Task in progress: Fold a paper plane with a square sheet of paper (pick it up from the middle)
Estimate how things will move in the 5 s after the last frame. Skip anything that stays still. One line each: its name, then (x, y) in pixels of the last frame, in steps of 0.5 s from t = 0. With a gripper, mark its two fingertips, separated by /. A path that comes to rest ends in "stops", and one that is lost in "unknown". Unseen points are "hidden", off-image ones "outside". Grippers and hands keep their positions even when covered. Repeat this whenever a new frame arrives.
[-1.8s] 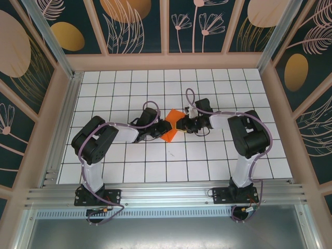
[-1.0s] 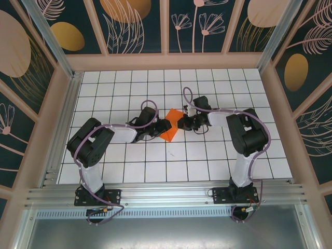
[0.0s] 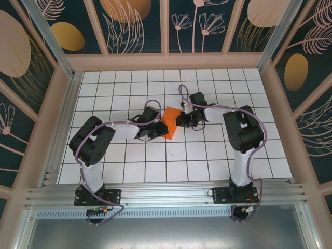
robot's left gripper: (164, 132)/(167, 131) (165, 126)/(167, 125) (168, 127)/(170, 126) (169, 128)/(171, 127) (169, 130)/(171, 129) (169, 130)/(171, 130) (170, 131)/(172, 130) (173, 133)/(175, 132) (174, 135)/(176, 134) (174, 136)/(176, 135) (172, 128)/(174, 127)

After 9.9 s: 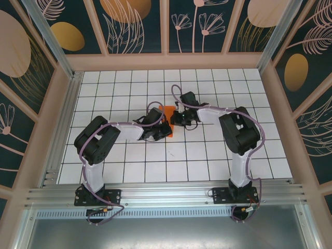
robot's left gripper: (170, 132)/(170, 132) (170, 132)/(170, 132) (170, 132)/(170, 132) (170, 132)/(170, 132) (167, 120)/(167, 120) (168, 122)/(168, 122) (166, 124)/(166, 124) (166, 124)/(166, 124) (166, 124)/(166, 124) (166, 124)/(166, 124) (162, 120)/(162, 120)
robot's right gripper: (171, 123)/(172, 123) (172, 124)/(172, 124) (172, 123)/(172, 123) (174, 123)/(174, 123) (174, 123)/(174, 123) (174, 123)/(174, 123) (174, 123)/(174, 123) (174, 117)/(175, 117) (168, 130)/(168, 130) (168, 134)/(169, 134) (169, 134)/(169, 134)

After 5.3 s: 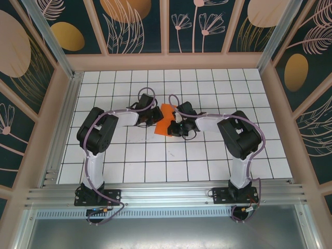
robot's left gripper: (161, 117)/(161, 117) (152, 110)/(153, 109) (167, 122)/(168, 122) (168, 126)/(168, 126) (167, 128)/(167, 128) (166, 126)/(166, 126) (161, 119)/(161, 119) (145, 105)/(148, 102) (140, 122)/(147, 117) (148, 123)/(155, 118) (163, 126)/(169, 121)
robot's right gripper: (169, 134)/(169, 134) (169, 134)/(169, 134) (169, 134)/(169, 134) (169, 135)/(169, 135) (169, 135)/(169, 135) (169, 135)/(169, 135) (169, 135)/(169, 135) (169, 134)/(172, 135) (171, 119)/(178, 120) (172, 121)/(173, 122) (173, 120)/(174, 120)

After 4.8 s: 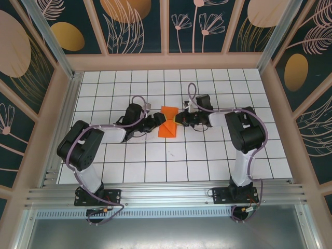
orange folded paper: (169, 122) (170, 122) (172, 122) (173, 122) (174, 122) (172, 120) (170, 117) (169, 116) (166, 113) (156, 116) (150, 118)
robot's left gripper: (159, 124)/(166, 119) (164, 127)/(170, 122) (167, 125)/(171, 122) (167, 125)/(172, 120) (166, 125)/(173, 120) (169, 120)/(175, 116) (170, 117)/(172, 114) (170, 118)/(171, 117) (164, 114)/(164, 114) (145, 105)/(145, 105) (159, 120)/(161, 121)
robot's right gripper: (173, 121)/(174, 121) (175, 120)/(175, 120) (177, 122)/(177, 122) (178, 123)/(178, 123) (177, 119)/(177, 120) (176, 115)/(176, 115) (176, 115)/(176, 116) (176, 117)/(177, 117) (182, 109)/(186, 114) (193, 104)/(202, 110) (196, 107)/(205, 113)

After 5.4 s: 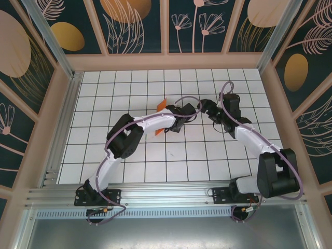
orange folded paper: (161, 117) (164, 118) (165, 119) (165, 120) (165, 120) (165, 122) (169, 128) (169, 127) (168, 125) stops
robot's left gripper: (164, 123)/(170, 125) (176, 110)/(188, 113) (143, 120)/(156, 116) (143, 120)/(156, 114) (143, 119)/(156, 114) (146, 119)/(158, 114) (163, 124)/(168, 122) (164, 127)/(166, 125) (163, 127)/(165, 126) (164, 127)/(165, 126) (160, 119)/(163, 118)
robot's right gripper: (199, 105)/(208, 111) (198, 106)/(206, 113) (173, 128)/(181, 134) (169, 130)/(173, 133) (170, 131)/(175, 134) (171, 133)/(171, 134) (180, 142)/(180, 142) (179, 138)/(179, 138) (173, 130)/(174, 131) (169, 127)/(169, 127) (170, 129)/(170, 129)

